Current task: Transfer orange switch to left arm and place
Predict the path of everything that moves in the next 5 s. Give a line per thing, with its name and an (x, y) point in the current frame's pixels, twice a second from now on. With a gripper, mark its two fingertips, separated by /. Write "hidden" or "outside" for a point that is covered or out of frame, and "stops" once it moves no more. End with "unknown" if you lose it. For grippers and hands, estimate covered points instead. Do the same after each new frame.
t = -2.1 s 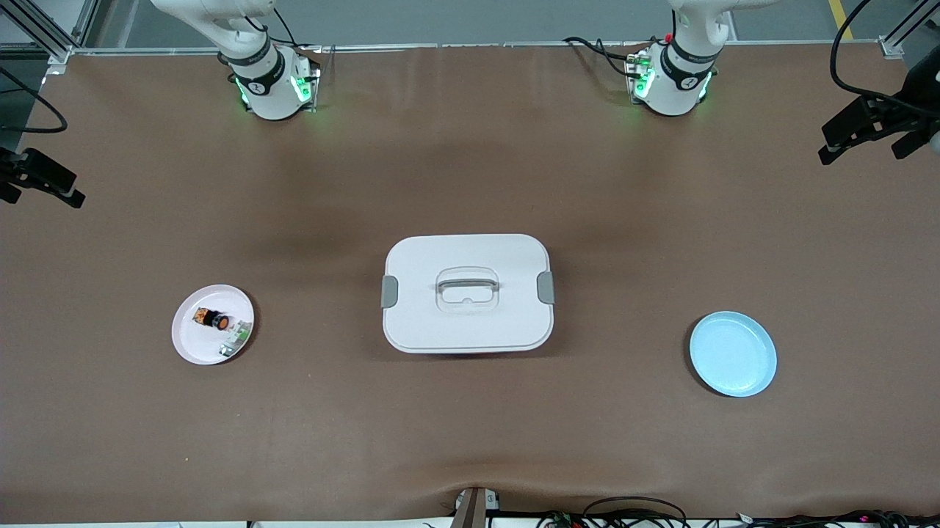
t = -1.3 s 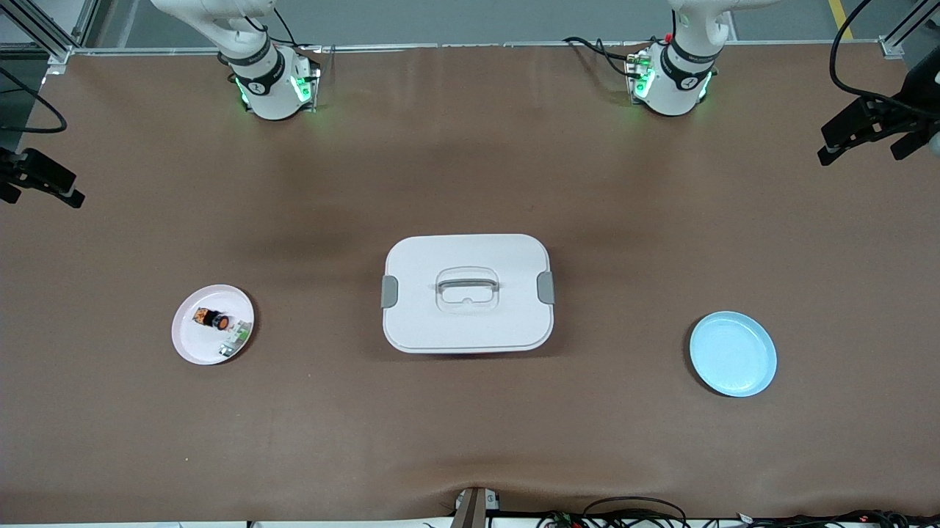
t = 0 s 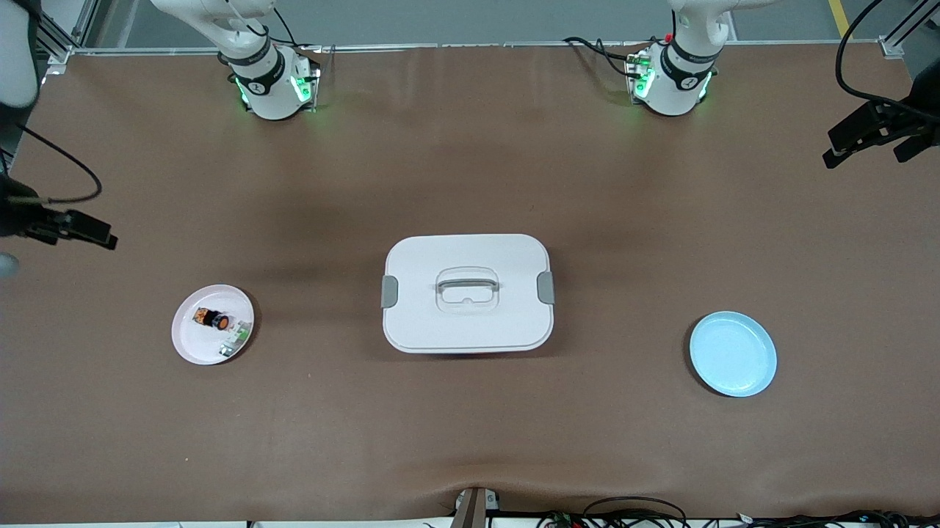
robot's left gripper: (829, 163)/(895, 157) (828, 164)/(893, 158) (827, 164)/(892, 158) (825, 166)/(890, 161) (821, 170)/(885, 165) (819, 176)/(882, 171) (819, 178)/(882, 172) (817, 180)/(880, 175) (814, 183)/(876, 178) (811, 184)/(874, 179) (807, 197)/(870, 193)
robot's right gripper: (57, 238)/(111, 243) (102, 287)/(147, 296) (142, 302)/(179, 318) (165, 307)/(198, 324) (176, 310)/(208, 327) (183, 311)/(215, 326) (184, 315)/(218, 326) (190, 315)/(223, 326) (193, 313)/(226, 323) stops

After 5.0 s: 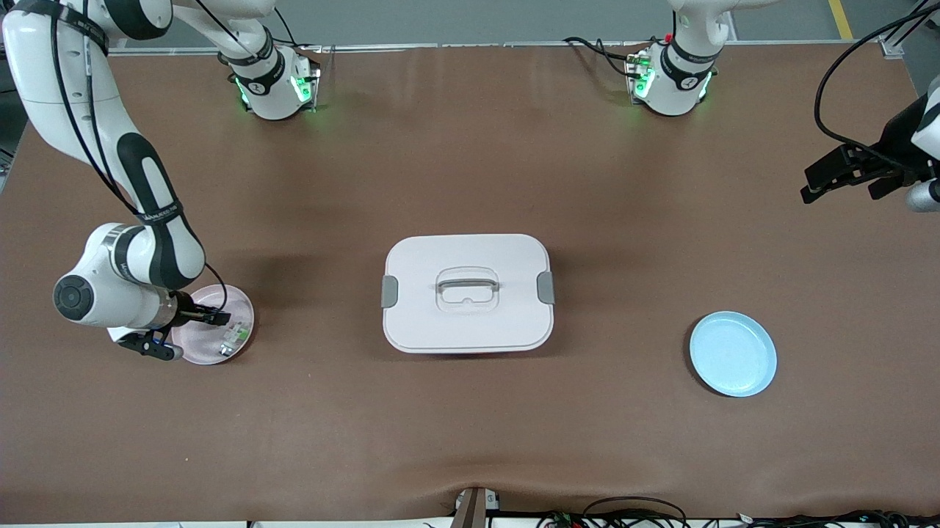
orange and black switch: (213, 315) (203, 299) (244, 282) (285, 265) (330, 250) (396, 243) (452, 237) (488, 232) stops
robot's left gripper: (807, 197)/(869, 194) (806, 199)/(868, 195) (796, 197)/(858, 195) (753, 197)/(813, 200) (677, 188)/(733, 196) (612, 175)/(664, 190) (563, 186)/(612, 204) (522, 201)/(570, 219) (516, 222)/(562, 236) (500, 224)/(544, 234) (487, 229)/(529, 237)
robot's right gripper: (199, 309)/(224, 317) (185, 292)/(212, 299) (206, 271)/(230, 283) (267, 249)/(287, 270) (335, 238)/(354, 265) (420, 232)/(432, 265) (466, 230)/(472, 266) (498, 225)/(502, 261) stops

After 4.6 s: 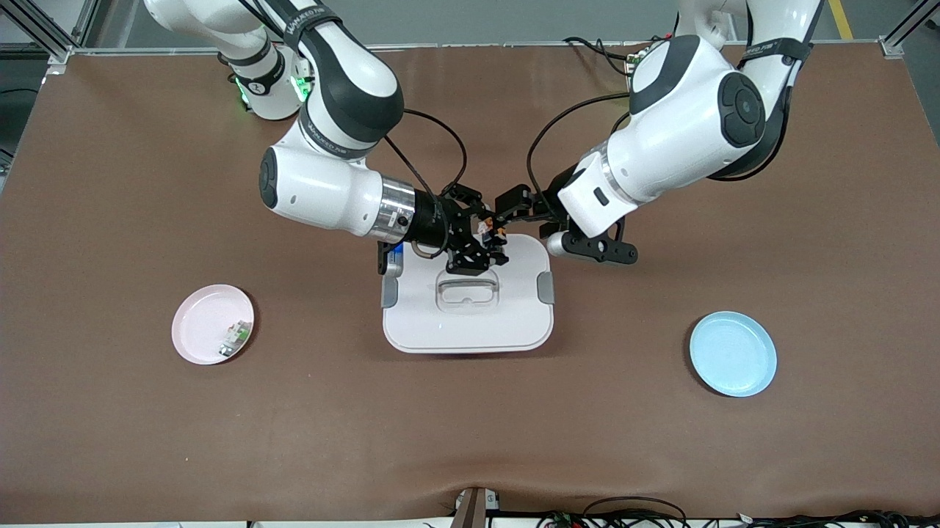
orange and black switch: (492, 229) (492, 229) (492, 229) (492, 229) (492, 229) (496, 233) (507, 243) (534, 258) (577, 265) (642, 277) (693, 293)
robot's left gripper: (496, 223)/(540, 232) (485, 229)/(526, 238) (484, 232)/(521, 239) (479, 235)/(510, 241) (480, 236)/(497, 240) (480, 236)/(497, 240) (497, 245)/(514, 248) (522, 251)/(539, 254) (573, 254)/(592, 256) (640, 271)/(659, 273) (690, 282)/(708, 286)
robot's right gripper: (502, 222)/(506, 259) (502, 222)/(506, 258) (503, 222)/(507, 258) (503, 222)/(507, 258) (503, 221)/(507, 258) (503, 222)/(507, 258) (501, 215)/(505, 264) (492, 216)/(497, 267) (396, 175)/(408, 228) (299, 167)/(331, 195) (215, 178)/(257, 190)

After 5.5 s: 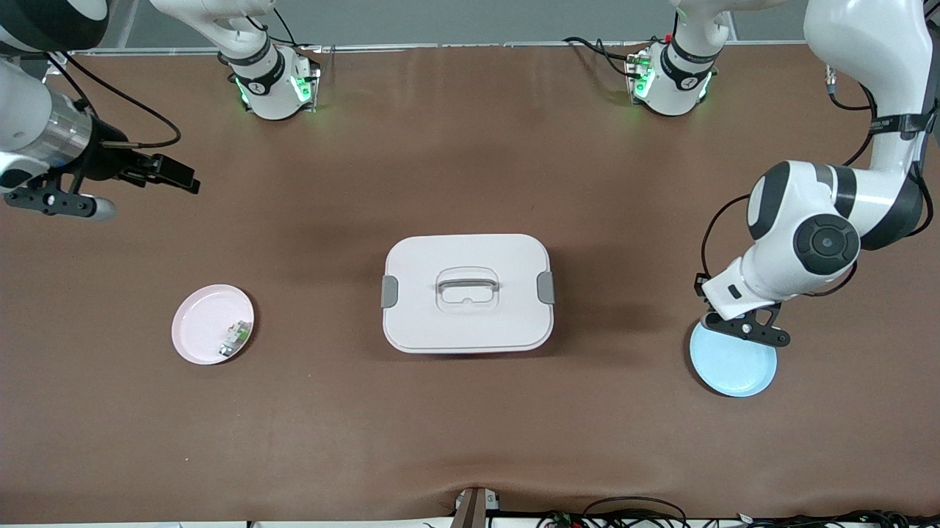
orange and black switch: hidden (731, 333) (733, 341) (734, 351) stops
robot's left gripper: (709, 298)/(727, 303) (733, 321)/(748, 330) (733, 331)/(744, 344) (737, 345)/(746, 359) (735, 344)/(752, 371) (742, 336)/(772, 372) (751, 329)/(791, 360) (748, 311)/(795, 334) (737, 289)/(788, 298) (744, 277)/(797, 273) (786, 272)/(840, 264)
robot's right gripper: (147, 181)/(196, 187) (91, 180)/(140, 184) (57, 183)/(111, 187) (31, 185)/(88, 191) (34, 194)/(92, 199) (31, 195)/(90, 198) (27, 198)/(84, 200) (25, 199)/(83, 201) stops

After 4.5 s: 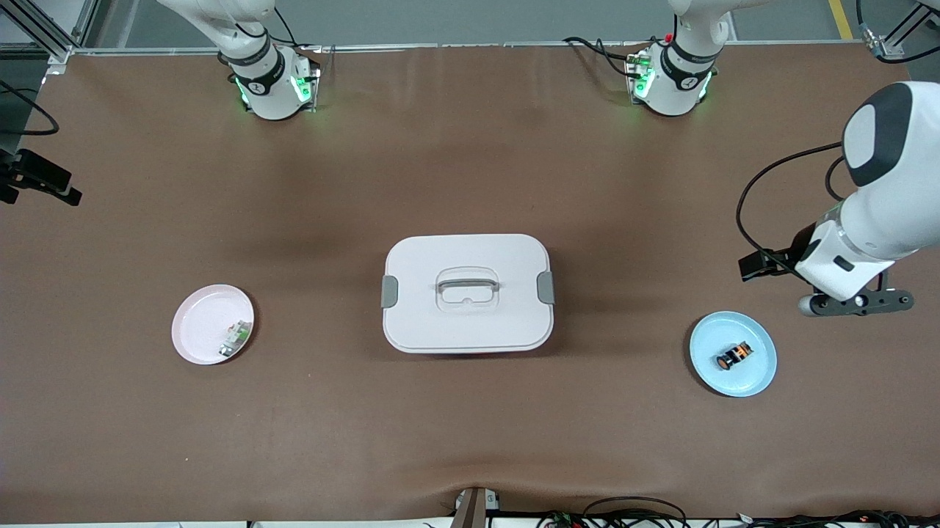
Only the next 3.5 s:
robot's left gripper: (745, 276)/(799, 273) (786, 271)/(841, 264) (800, 240)/(860, 232) (819, 216)/(883, 206) (825, 198)/(891, 187) (826, 173)/(893, 163) (812, 169)/(875, 164) (781, 164)/(845, 163)

